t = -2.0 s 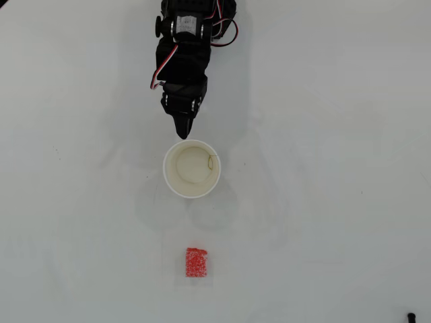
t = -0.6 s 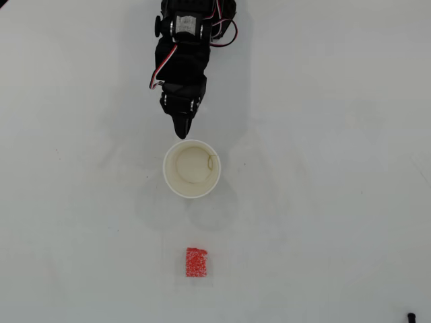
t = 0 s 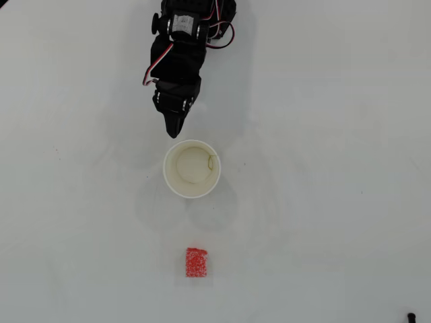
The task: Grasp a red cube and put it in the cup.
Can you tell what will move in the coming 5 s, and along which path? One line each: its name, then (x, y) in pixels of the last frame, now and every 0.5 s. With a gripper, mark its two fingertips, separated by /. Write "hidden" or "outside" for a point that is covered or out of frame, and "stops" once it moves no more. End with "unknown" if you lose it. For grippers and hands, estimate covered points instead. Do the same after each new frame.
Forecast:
white paper cup: (192, 169) (192, 169) (192, 169) (192, 169) (192, 169) (196, 172) (200, 174) (201, 174) (209, 173) (216, 170) (218, 168)
black robot gripper: (174, 135)/(173, 137) (162, 139)/(160, 140) (161, 144)/(159, 145) (159, 153)/(158, 154) (155, 164)/(154, 166) (154, 185)/(153, 186) (150, 206)/(149, 207) (154, 227)/(153, 228) (175, 241)/(175, 242) (190, 245)/(197, 245) (200, 241)/(207, 241)

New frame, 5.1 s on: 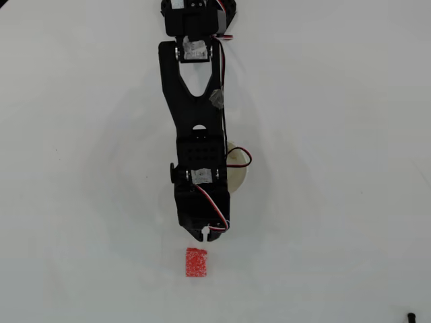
black robot gripper: (201, 240)/(209, 240) (198, 249)/(218, 248) (195, 258)/(227, 256) (189, 260)/(231, 258) (183, 258)/(230, 255) (182, 258)/(232, 255) (179, 262)/(229, 259) (168, 266)/(218, 265) (164, 268)/(214, 267) (173, 270)/(222, 268) (179, 268)/(227, 265)

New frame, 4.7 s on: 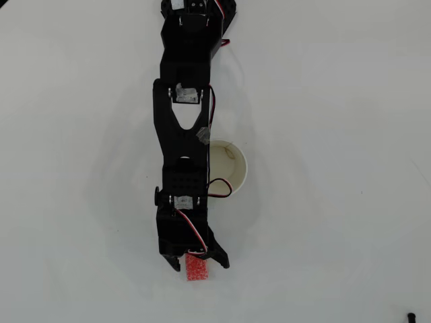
red cube: (197, 266) (197, 266) (197, 266) (197, 266) (194, 267) (190, 269) (186, 276) (184, 278) (189, 256) (196, 235) (206, 215)
black robot gripper: (178, 271)/(227, 267) (179, 267)/(227, 264) (180, 261)/(228, 259) (176, 264)/(223, 262) (172, 266)/(213, 265) (170, 264)/(204, 265) (170, 270)/(200, 272) (171, 271)/(198, 274) (175, 249)/(204, 252) (183, 229)/(212, 231) (192, 210)/(222, 211)

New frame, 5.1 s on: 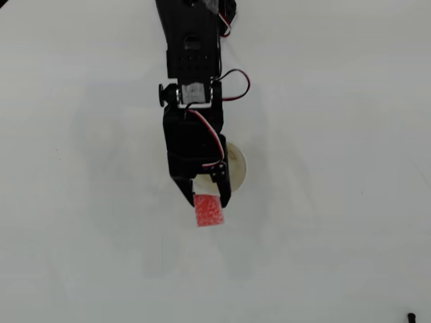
red cube: (208, 211) (213, 201) (219, 190) (214, 182) (213, 176) (213, 171) (217, 169) (223, 168) (229, 168) (223, 168) (218, 169)
black robot gripper: (194, 206)/(224, 207) (199, 197)/(229, 196) (205, 188)/(234, 186) (200, 180)/(230, 179) (198, 174)/(229, 173) (199, 169)/(229, 168) (202, 167)/(233, 165) (208, 167)/(239, 164) (214, 166)/(245, 162) (208, 167)/(239, 164) (204, 167)/(235, 165)

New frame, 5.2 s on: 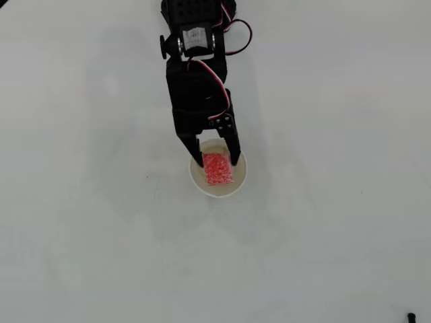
black robot gripper: (203, 167)/(234, 165) (198, 167)/(238, 164) (191, 165)/(235, 162) (177, 155)/(202, 154) (163, 145)/(169, 146) (165, 134)/(164, 135) (177, 121)/(176, 123) (186, 116)/(185, 117) (191, 120)/(191, 122) (194, 124)/(194, 125) (188, 129)/(188, 131)

